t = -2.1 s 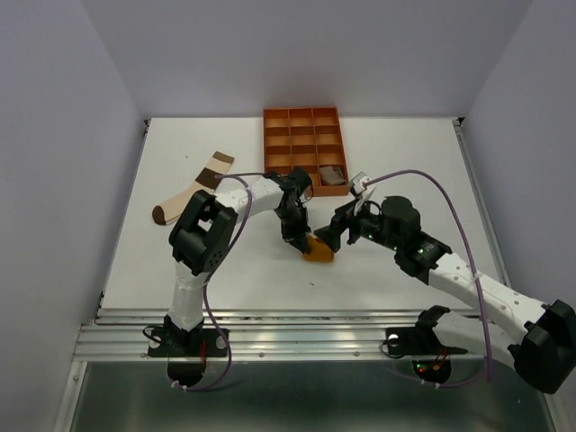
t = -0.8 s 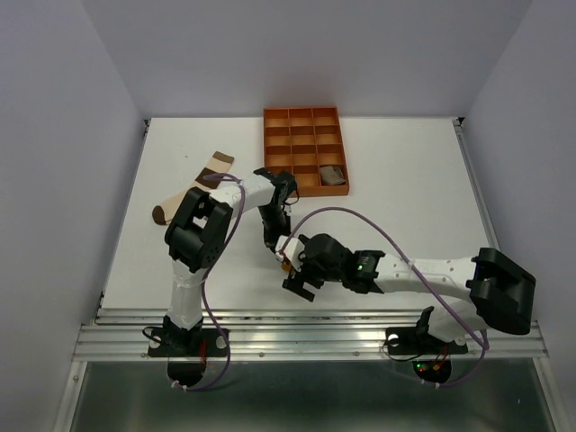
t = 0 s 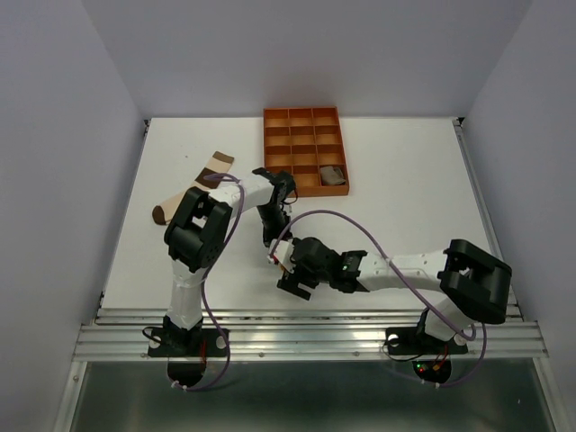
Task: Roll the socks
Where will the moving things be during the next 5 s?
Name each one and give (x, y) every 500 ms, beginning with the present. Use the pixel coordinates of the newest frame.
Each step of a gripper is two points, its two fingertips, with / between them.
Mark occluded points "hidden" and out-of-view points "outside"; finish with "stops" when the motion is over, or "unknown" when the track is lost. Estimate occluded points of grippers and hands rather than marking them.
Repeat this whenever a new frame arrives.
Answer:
mustard yellow sock: (292, 261) hidden hidden (292, 257) (304, 233) (327, 182) hidden hidden hidden hidden hidden
robot's left gripper: (287, 264)/(287, 264) (288, 264)/(288, 264) (281, 261)/(287, 259) (281, 232)/(287, 229) (274, 200)/(280, 197) (258, 188)/(265, 185) (245, 170)/(257, 165) (257, 179)/(267, 175) (264, 182)/(270, 181) stops
robot's right gripper: (291, 286)/(301, 259) (292, 274)/(299, 257) (291, 270)/(297, 257) (294, 267)/(300, 257) (306, 236)/(314, 229) (335, 174)/(345, 169) (331, 151)/(339, 145) (326, 155)/(333, 149) (322, 158)/(329, 152) (321, 159)/(328, 153) (322, 152)/(328, 146)

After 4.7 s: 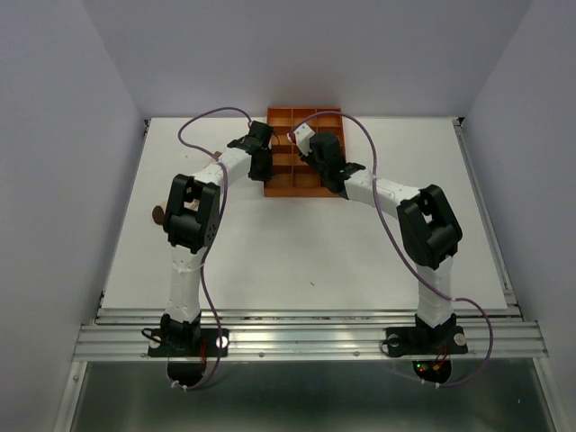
robot's right gripper: (322, 157)/(329, 150) (318, 159)/(324, 152) (306, 174)/(313, 168) (303, 180)/(309, 174) (304, 182)/(311, 177) (306, 186)/(312, 181) (306, 184)/(312, 179) (306, 183)/(312, 178) (303, 183)/(314, 174) (304, 180)/(317, 170) (299, 178)/(309, 169)

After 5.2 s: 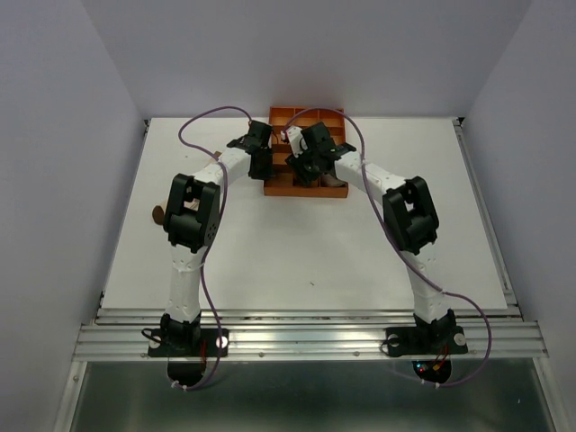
robot's right gripper: (299, 180)/(308, 171) (301, 175)/(302, 175) (300, 176)/(300, 176) (299, 177)/(300, 177) (294, 182)/(308, 172) (291, 174)/(314, 159) (304, 151)/(311, 148) (306, 162)/(307, 162) (301, 166)/(302, 166) (300, 168)/(300, 168) (300, 163)/(304, 161)

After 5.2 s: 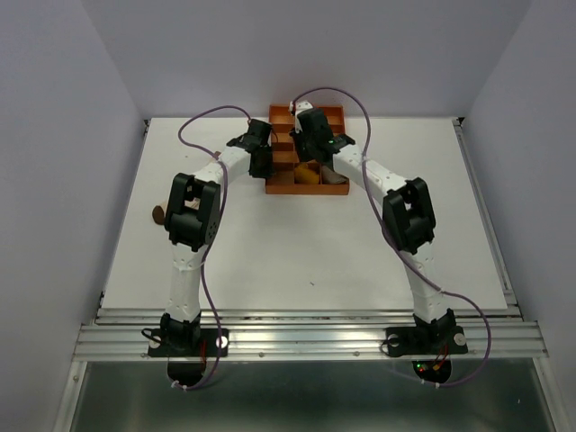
beige and brown striped sock: (194, 190) (194, 190) (194, 190) (195, 190) (196, 193) (205, 206) (253, 238) (296, 265) (297, 266) (300, 262) (306, 250)
robot's left gripper: (268, 177)/(270, 177) (260, 178)/(282, 175) (255, 166)/(280, 162) (208, 165)/(231, 152) (211, 176)/(231, 162) (218, 195)/(238, 182) (271, 237)/(296, 232) (315, 264)/(340, 272) (274, 266)/(302, 261) (260, 265)/(285, 254) (262, 230)/(288, 222)
robot's right gripper: (301, 152)/(306, 150) (300, 144)/(328, 136) (315, 151)/(346, 144) (331, 162)/(363, 157) (335, 164)/(368, 159) (338, 170)/(370, 165) (343, 174)/(375, 171) (342, 182)/(373, 180) (339, 208)/(368, 207) (337, 224)/(365, 221) (334, 227)/(361, 223)

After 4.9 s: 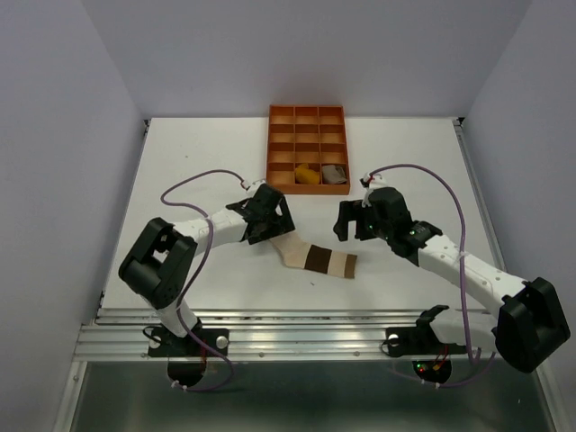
beige and brown striped sock: (306, 251) (303, 246) (296, 251) (286, 253) stops
robot's left gripper: (264, 237)/(289, 228) (259, 215)/(284, 211) (260, 216)/(285, 212) (242, 193)/(268, 186) (228, 199)/(254, 186) (254, 265)/(278, 253) (279, 261)/(303, 249) (282, 256)/(306, 245) (284, 255)/(308, 246) (285, 255)/(309, 246) (272, 251)/(296, 241)
robot's right gripper: (335, 226)/(363, 222) (327, 249)/(352, 243) (321, 278)/(344, 271) (289, 295)/(310, 281) (311, 211)/(341, 197) (317, 202)/(321, 167) (335, 294)/(317, 266) (323, 301)/(305, 278) (309, 289)/(302, 281) (307, 286)/(306, 285) (317, 300)/(316, 300)

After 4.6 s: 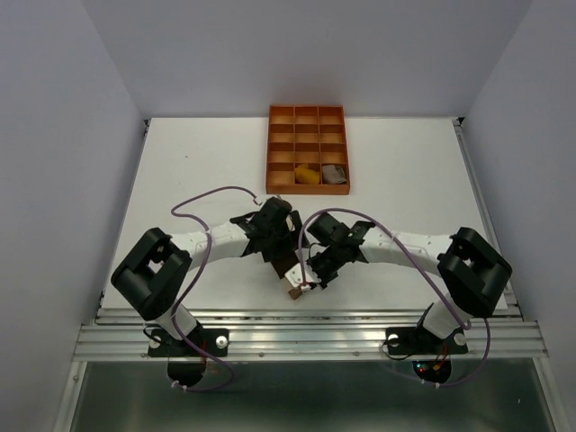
beige and brown striped sock: (284, 252) (284, 250) (285, 248) (285, 246) (285, 244) (285, 244) (285, 244) (283, 246) (274, 252) (271, 251) (269, 251)
robot's left gripper: (284, 255)/(309, 246) (266, 257)/(291, 246) (267, 280)/(291, 271) (273, 284)/(298, 280) (294, 276)/(317, 285) (292, 284)/(309, 293) (295, 283)/(303, 288) (302, 288)/(302, 288) (295, 285)/(295, 285) (291, 283)/(291, 283) (289, 284)/(289, 284)
robot's right gripper: (307, 287)/(306, 286) (316, 300)/(316, 299) (313, 291)/(312, 290) (308, 282)/(308, 282) (308, 282)/(308, 282) (308, 282)/(308, 282) (308, 282)/(308, 282) (309, 283)/(308, 277) (317, 263)/(315, 250) (325, 271)/(319, 256) (308, 280)/(299, 265)

